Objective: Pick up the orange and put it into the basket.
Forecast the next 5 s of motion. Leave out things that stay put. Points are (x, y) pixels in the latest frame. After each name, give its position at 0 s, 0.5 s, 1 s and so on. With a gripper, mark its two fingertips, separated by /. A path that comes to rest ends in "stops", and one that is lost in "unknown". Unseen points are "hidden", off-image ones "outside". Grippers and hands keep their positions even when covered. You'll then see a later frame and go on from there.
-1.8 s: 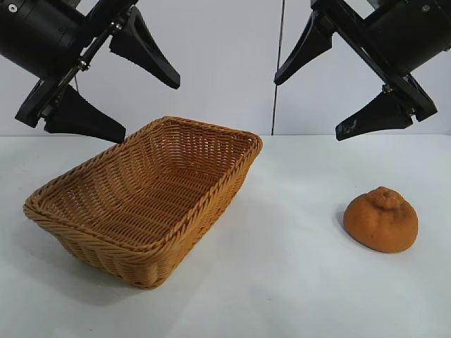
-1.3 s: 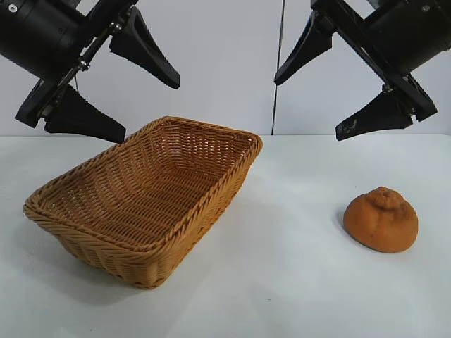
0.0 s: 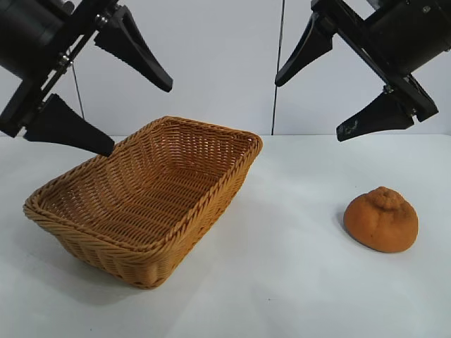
brown wicker basket: (143, 200) (143, 200) (143, 200) (143, 200) (143, 200) (171, 201) (175, 175) (180, 171) (187, 175) (188, 195) (188, 213)
robot's left gripper: (124, 146)/(162, 108) (20, 221)/(78, 179) (25, 232)/(79, 192) (41, 257)/(88, 220) (70, 274)/(107, 241) (86, 262)/(92, 257) (92, 189)/(97, 186) (77, 172)/(84, 170) (89, 169)/(95, 167) (93, 193)/(98, 191) (89, 215)/(108, 210)

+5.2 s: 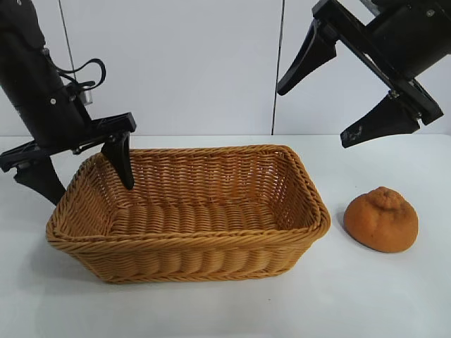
orange with knobby top: (381, 220) (381, 220) (381, 220) (381, 220) (381, 220) (381, 220) (381, 220) (381, 220) (381, 220) (385, 217) (394, 189)
robot's left gripper: (81, 209)/(122, 197) (44, 119)/(89, 116) outside/(32, 102) outside outside stops
robot's right gripper: (292, 111)/(331, 143) (292, 111)/(331, 143) (292, 111)/(331, 143) (294, 115)/(334, 146) (294, 116)/(334, 146) (294, 116)/(334, 147) (325, 110)/(371, 131) (395, 130)/(447, 139) (372, 197)/(419, 204) (377, 231)/(403, 235) (397, 205)/(399, 206)

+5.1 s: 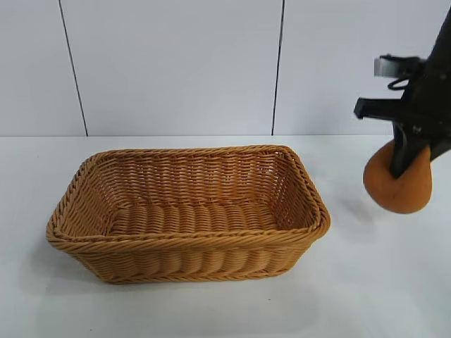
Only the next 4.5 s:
orange with knobby top: (398, 177) (325, 135) (251, 101) (204, 161) (206, 203) (210, 213) stops
robot's right gripper: (400, 189)/(402, 190) (384, 122)/(387, 123) (245, 105)/(248, 106) (204, 182)/(207, 182) (193, 204)/(221, 208) (205, 163)/(250, 164) (273, 107)/(316, 102) (416, 95)/outside outside outside

